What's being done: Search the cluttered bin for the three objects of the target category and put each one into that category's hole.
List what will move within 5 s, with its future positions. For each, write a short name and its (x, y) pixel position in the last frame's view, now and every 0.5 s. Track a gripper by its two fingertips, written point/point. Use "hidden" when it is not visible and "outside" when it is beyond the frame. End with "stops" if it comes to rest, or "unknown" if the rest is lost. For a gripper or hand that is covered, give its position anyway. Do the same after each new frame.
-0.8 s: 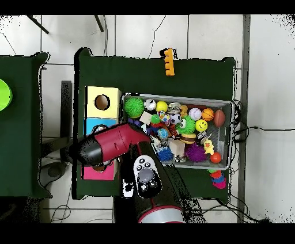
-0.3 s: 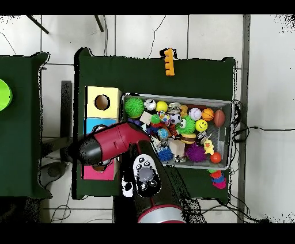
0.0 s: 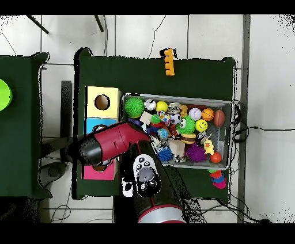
gripper: (113, 142)/(113, 142) (112, 142)/(112, 142) (113, 142)/(113, 142) (113, 141)/(113, 141) (113, 141)/(113, 141) (112, 140)/(112, 140) (112, 140)/(112, 140) (110, 139)/(110, 139) (107, 136)/(107, 136) (94, 128)/(94, 128) (111, 127)/(111, 127)

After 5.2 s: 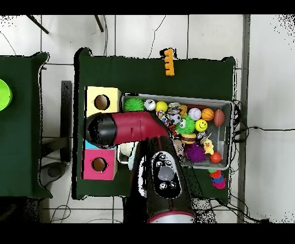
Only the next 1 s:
gripper: (118, 126)/(118, 126) (134, 119)/(134, 119) (157, 117)/(157, 117)

